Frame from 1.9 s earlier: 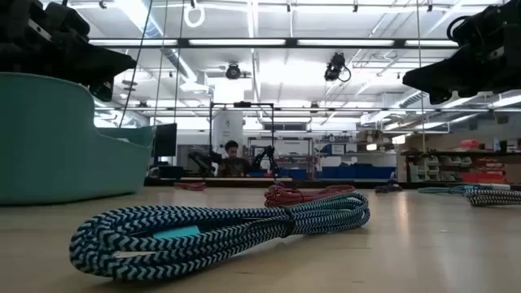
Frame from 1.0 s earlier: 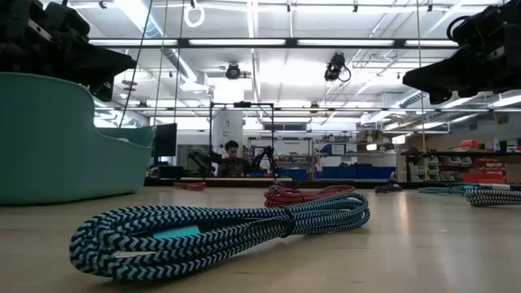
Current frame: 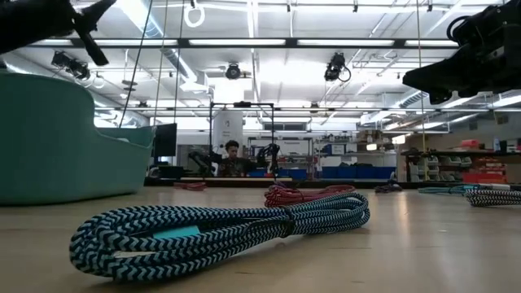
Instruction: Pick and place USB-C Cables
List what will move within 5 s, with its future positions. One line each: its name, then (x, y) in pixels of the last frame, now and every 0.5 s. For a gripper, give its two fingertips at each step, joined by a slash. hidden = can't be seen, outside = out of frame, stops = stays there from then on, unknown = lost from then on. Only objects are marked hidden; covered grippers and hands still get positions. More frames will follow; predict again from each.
red braided cable: (309, 196) (309, 196) (309, 196) (309, 196) (307, 177) (299, 129) (188, 46) (86, 90) hidden hidden hidden
robot's left gripper: outside outside (302, 34)/(303, 32) (314, 157)/(332, 150) (316, 194)/(333, 193) (326, 145)/(327, 145) (194, 54)/(194, 54) (98, 104)/(98, 104) (91, 144)/(85, 145) (127, 111)/(118, 111) (235, 24)/(241, 11)

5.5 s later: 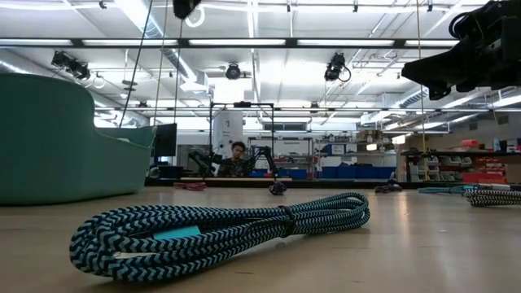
robot's left gripper: outside outside outside outside outside outside outside (146, 34)/(147, 32) (80, 130)/(80, 129) (74, 133)/(75, 130) (193, 22)/outside
robot's right gripper: (402, 70)/(398, 74) (400, 45)/(397, 51) (411, 5)/(406, 14) outside outside outside outside outside outside outside outside

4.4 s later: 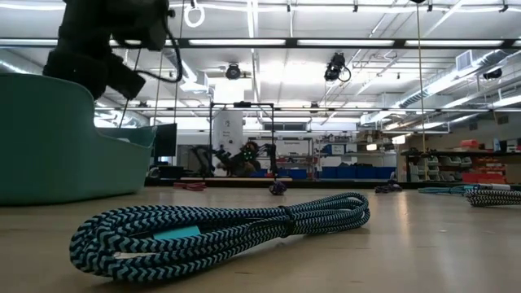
black and white braided cable: (498, 197) (498, 197) (498, 197) (498, 197) (498, 197) hidden hidden hidden hidden (96, 46) hidden
robot's left gripper: (65, 142)/(66, 141) (155, 59)/(161, 39) outside outside outside outside outside outside outside (144, 34)/(146, 33) (78, 117)/(80, 117)
robot's right gripper: outside outside outside (492, 94)/(493, 99) (498, 182)/(495, 183) (453, 187)/(453, 186) outside outside outside outside outside

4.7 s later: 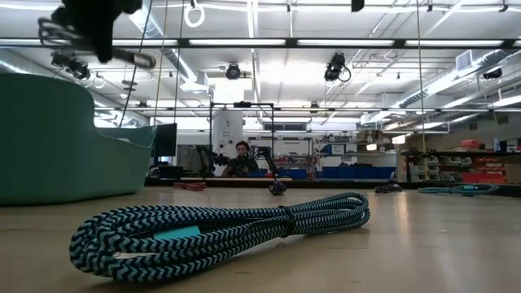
red braided cable: (190, 186) (190, 186) (190, 186) (190, 186) (190, 186) (191, 186) (190, 186) (189, 186) (189, 185) (197, 171) (244, 101)
robot's left gripper: (108, 61)/(110, 61) (59, 134)/(63, 135) (102, 94)/(116, 88) (205, 99)/(210, 95) (213, 165)/(202, 170) (210, 189)/(203, 191) (230, 163)/(230, 163) (207, 149)/(206, 150) (211, 173)/(201, 179) (201, 188)/(199, 189) (267, 87)/(267, 87)

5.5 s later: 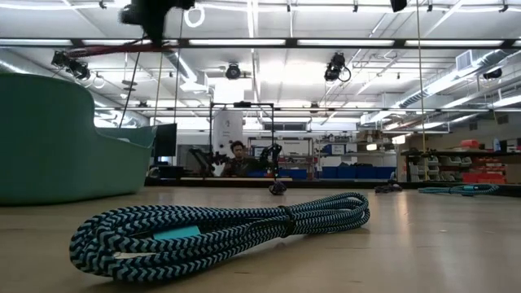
purple braided cable: (278, 188) (278, 188) (278, 188) (278, 188) (277, 188) (275, 188) (275, 187) (259, 103) (78, 37) hidden hidden
robot's left gripper: (162, 50)/(162, 50) (98, 137)/(99, 138) (108, 117)/(117, 117) (228, 48)/(239, 32) (293, 119)/(312, 101) (276, 179)/(296, 172) (270, 193)/(273, 193) (249, 106)/(250, 105) (63, 30)/(64, 29) (10, 101)/(11, 101) (63, 130)/(72, 129)
robot's right gripper: outside outside outside outside/(354, 5) outside outside outside outside (344, 17)/(350, 29) (333, 18)/(338, 32) outside/(333, 3)

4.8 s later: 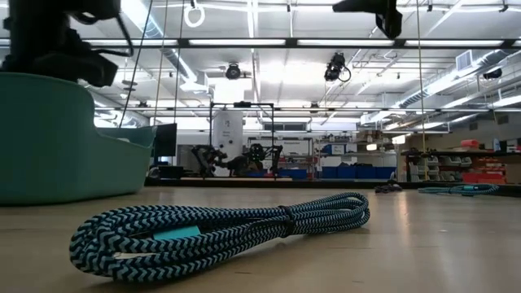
robot's left gripper: (41, 142)/(47, 142) (112, 100)/(123, 93) (153, 81)/(158, 72) (120, 100)/(120, 90) (134, 86)/(135, 71) (165, 70)/(170, 52) (170, 70)/(176, 52) (170, 62)/(174, 42) outside outside outside
robot's right gripper: outside/(332, 10) outside/(362, 6) outside outside outside outside outside (346, 2)/(346, 6) outside outside outside

